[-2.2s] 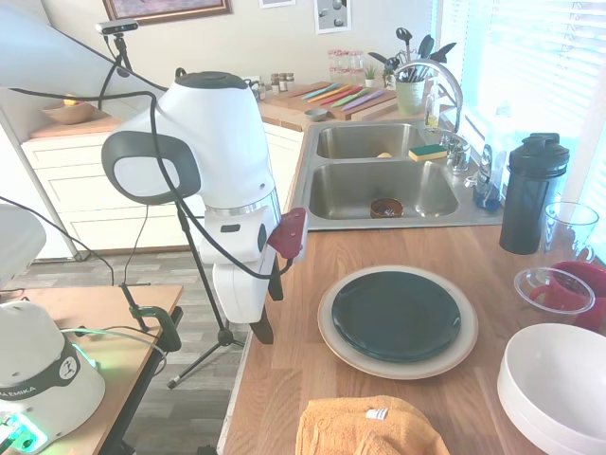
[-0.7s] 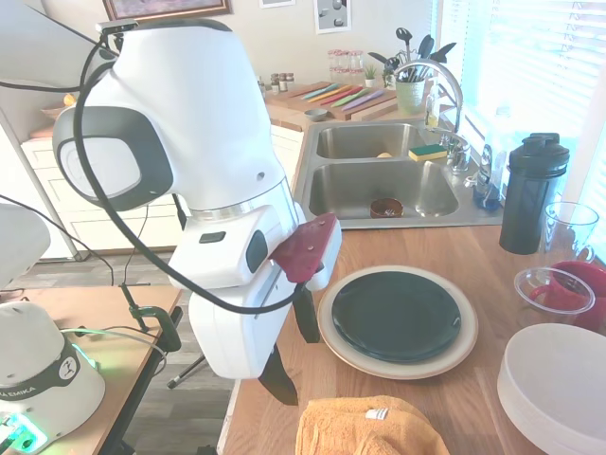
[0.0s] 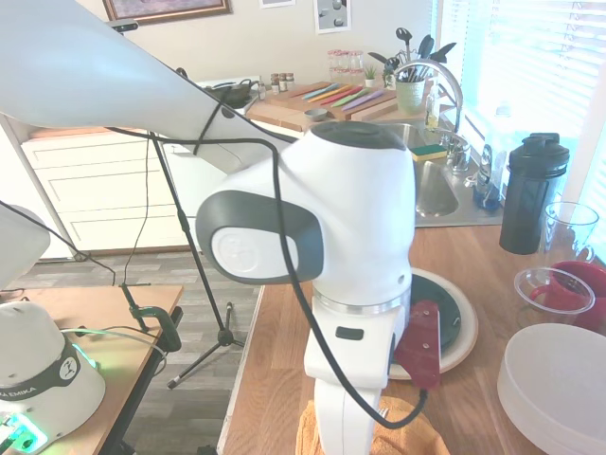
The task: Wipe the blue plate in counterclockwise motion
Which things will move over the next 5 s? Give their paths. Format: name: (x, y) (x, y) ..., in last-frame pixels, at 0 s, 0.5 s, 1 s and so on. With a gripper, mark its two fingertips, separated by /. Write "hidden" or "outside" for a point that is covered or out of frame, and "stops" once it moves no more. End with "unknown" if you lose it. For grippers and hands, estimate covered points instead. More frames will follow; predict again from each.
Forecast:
orange towel: (372, 446) (372, 446) (372, 446) (372, 445) (372, 441) (370, 426) (372, 390) (378, 272) (366, 190) (366, 200) (378, 242)
gripper: outside/(370, 401) outside/(372, 402) outside/(371, 401) (359, 451)/(367, 410) (360, 439)/(363, 421) (354, 419)/(354, 419) (341, 352)/(341, 352) (341, 220)/(341, 220) (335, 144)/(335, 144) (347, 161)/(347, 161) (366, 209)/(366, 209)

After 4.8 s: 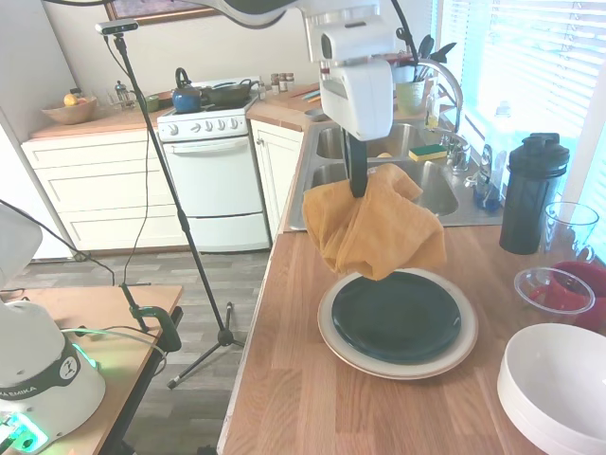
orange towel: (373, 224) (384, 270) (387, 298) (390, 305) (393, 285) (388, 290) (378, 307) (392, 308) (400, 297) (389, 289) (371, 301)
gripper: (360, 190)/(360, 190) (374, 240)/(374, 240) (377, 272)/(377, 272) (384, 284)/(384, 284) (387, 253)/(387, 253) (371, 273)/(371, 273) (353, 309)/(353, 309) (370, 316)/(370, 316) (390, 277)/(390, 277) (376, 265)/(376, 265) (349, 295)/(349, 295)

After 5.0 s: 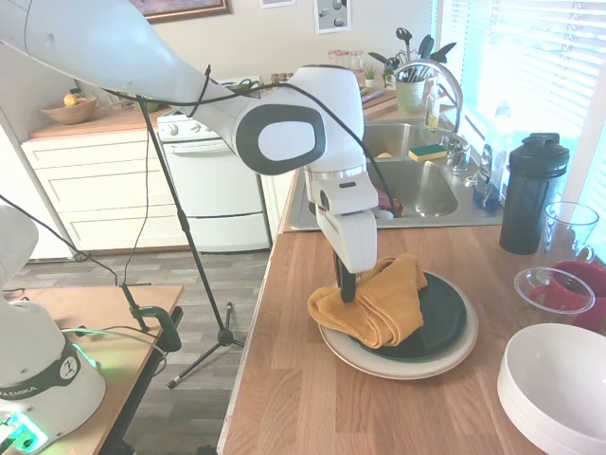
orange towel: (371, 301) (384, 315) (396, 296) (388, 280) (365, 298) (375, 310) (389, 295) (383, 269) (375, 231) (367, 190) (367, 162)
gripper: (349, 295)/(349, 295) (365, 319)/(365, 319) (385, 275)/(385, 275) (372, 259)/(372, 259) (338, 285)/(338, 285) (352, 315)/(352, 315) (381, 273)/(381, 273) (373, 225)/(373, 225) (359, 155)/(359, 155) (360, 100)/(360, 100) (372, 96)/(372, 96)

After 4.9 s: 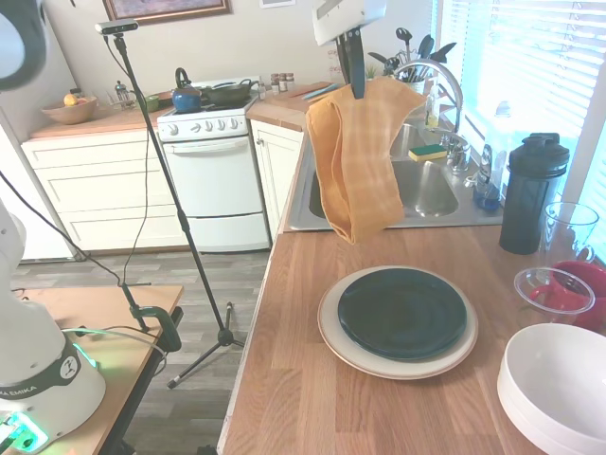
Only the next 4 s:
orange towel: (361, 157) (391, 179) (413, 200) (406, 213) (399, 225) (402, 238) (409, 241) (415, 241) (415, 241)
gripper: (365, 92)/(365, 92) (407, 112)/(407, 112) (409, 136)/(409, 136) (403, 177)/(403, 177) (389, 202)/(389, 202) (398, 234)/(398, 234) (411, 249)/(411, 249) (419, 248)/(419, 248) (429, 248)/(423, 243)

